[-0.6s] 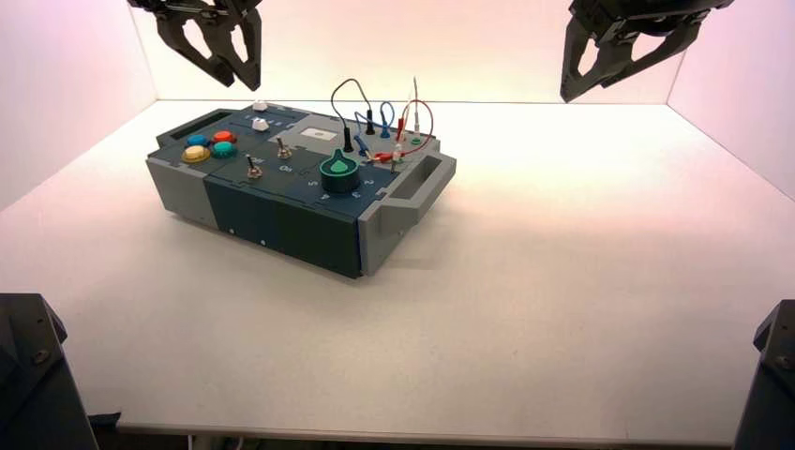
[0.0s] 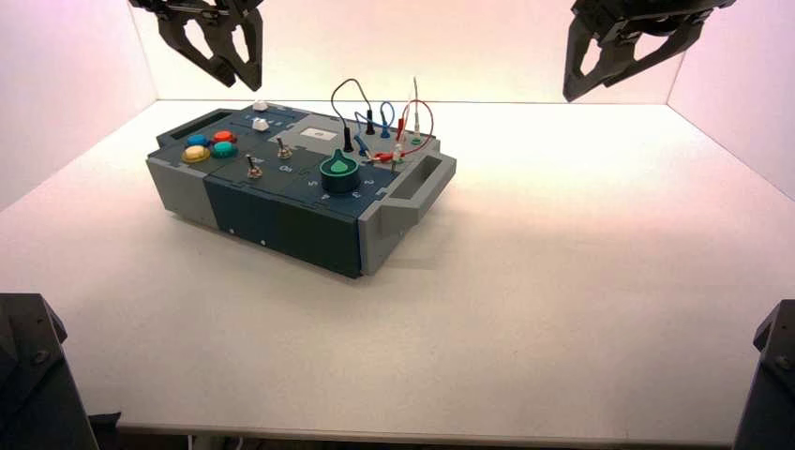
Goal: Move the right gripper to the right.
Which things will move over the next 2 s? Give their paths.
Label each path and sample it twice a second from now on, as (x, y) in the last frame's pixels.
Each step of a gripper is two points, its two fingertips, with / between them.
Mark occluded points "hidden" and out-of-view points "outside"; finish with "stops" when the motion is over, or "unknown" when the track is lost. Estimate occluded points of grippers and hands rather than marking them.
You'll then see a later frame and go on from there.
left gripper: (230, 86)/(256, 90) (231, 87)/(257, 91) (236, 88)/(262, 93) (239, 95)/(266, 100) (242, 104)/(267, 109)
right gripper: (568, 101)/(607, 86) (657, 90)/(704, 80) outside outside outside

